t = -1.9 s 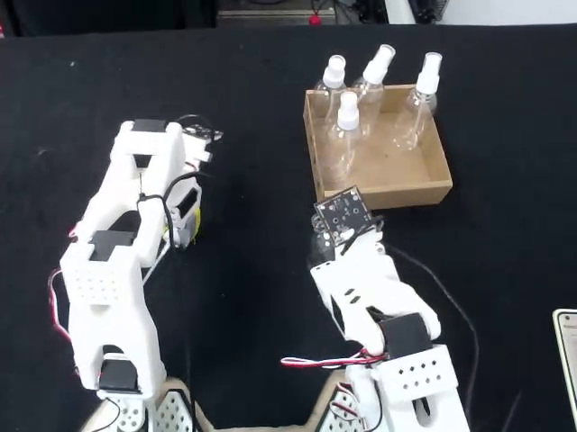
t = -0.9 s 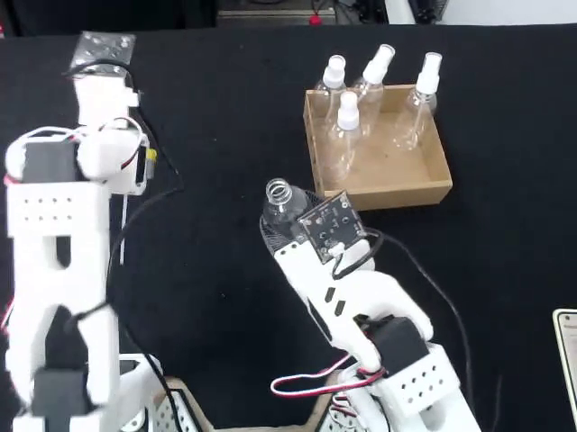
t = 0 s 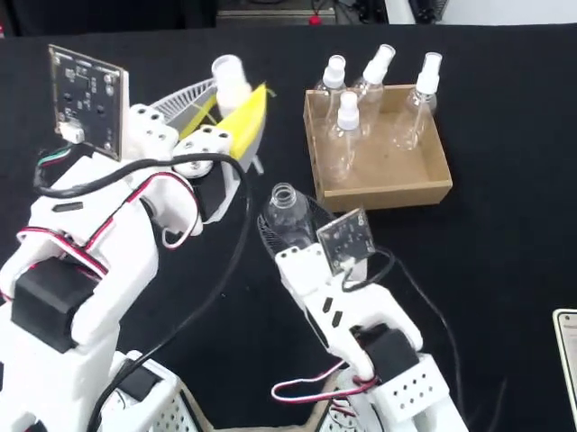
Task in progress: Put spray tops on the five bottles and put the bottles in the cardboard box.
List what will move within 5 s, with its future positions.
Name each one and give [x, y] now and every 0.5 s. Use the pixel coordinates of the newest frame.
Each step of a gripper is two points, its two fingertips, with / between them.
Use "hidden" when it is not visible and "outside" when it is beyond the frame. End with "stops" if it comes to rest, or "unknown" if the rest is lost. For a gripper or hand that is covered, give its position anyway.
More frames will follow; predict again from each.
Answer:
clear plastic bottle: [290, 222] [293, 228] [294, 230] [294, 230] [295, 231] [297, 229] [421, 211] [466, 200] [511, 190] [527, 195] [523, 210]
white spray top with tube: [236, 97] [266, 115] [281, 135] [286, 155] hidden [292, 198] [435, 175] [484, 165] [533, 155] [550, 163] [545, 182]
left gripper: [219, 78]/[265, 84] [251, 94]/[295, 104] [270, 116]/[310, 128] [276, 138]/[312, 151] [281, 150]/[328, 171] [203, 113]/[257, 129] [175, 169]/[218, 175] [178, 184]/[219, 189] [180, 199]/[220, 203] [181, 205]/[221, 209] [181, 205]/[221, 209]
right gripper: [259, 214]/[303, 194] [261, 215]/[302, 196] [261, 216]/[301, 197] [262, 216]/[301, 198] [262, 216]/[302, 198] [267, 216]/[311, 195] [400, 182]/[451, 186] [447, 173]/[495, 182] [493, 164]/[540, 177] [511, 169]/[555, 184] [508, 184]/[549, 199]

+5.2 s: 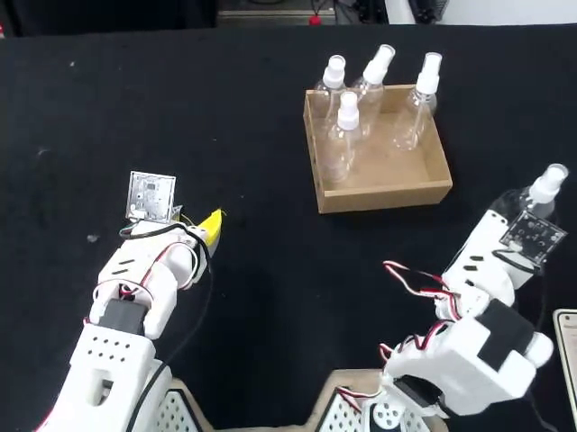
clear plastic bottle: [522, 216] [516, 183] [459, 137] [415, 126] [408, 131] [404, 139] [398, 148] stops
white spray top with tube: [544, 190] [540, 152] [485, 99] [436, 88] [427, 95] [418, 106] [411, 113] [410, 112] [408, 115] stops
right gripper: [508, 190]/[547, 205] [499, 154]/[543, 168] [439, 109]/[484, 119] [396, 98]/[438, 107] [389, 104]/[431, 112] [385, 112]/[429, 114] [380, 121]/[422, 126] [380, 121]/[421, 125] [379, 125]/[420, 128] stops

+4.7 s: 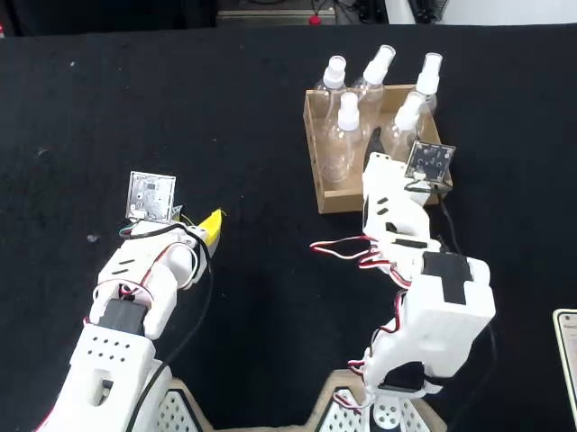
right gripper: [379, 126]/[419, 130] [379, 126]/[419, 130] [380, 126]/[424, 133] [380, 132]/[430, 141] [380, 138]/[436, 150] [384, 143]/[446, 158] [396, 146]/[463, 164] [398, 165]/[455, 179] [392, 195]/[429, 201] [383, 203]/[412, 207] [378, 203]/[403, 207]

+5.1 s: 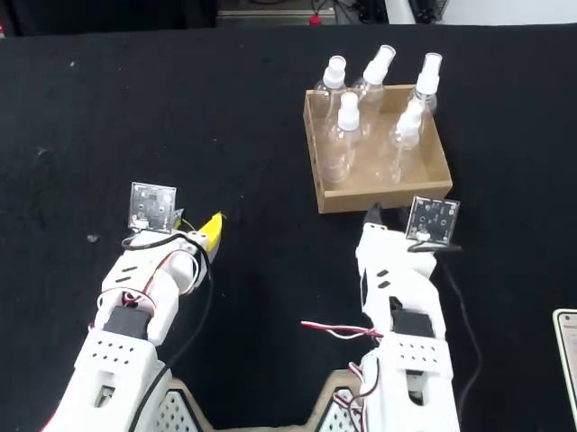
left gripper: [183, 210]/[221, 212] [182, 219]/[188, 218] [182, 219]/[188, 218] [179, 212]/[185, 212] [174, 205]/[181, 205] [167, 211]/[173, 211] [155, 224]/[161, 223] [124, 262]/[129, 262] [116, 271]/[122, 271] stops
right gripper: [379, 203]/[402, 207] [381, 206]/[389, 207] [382, 210]/[389, 210] [379, 214]/[386, 213] [364, 229]/[370, 229] [355, 226]/[362, 226] [352, 230]/[358, 230] [367, 261]/[373, 261] [370, 267]/[376, 267] [370, 267]/[376, 267] [376, 269]/[382, 269]

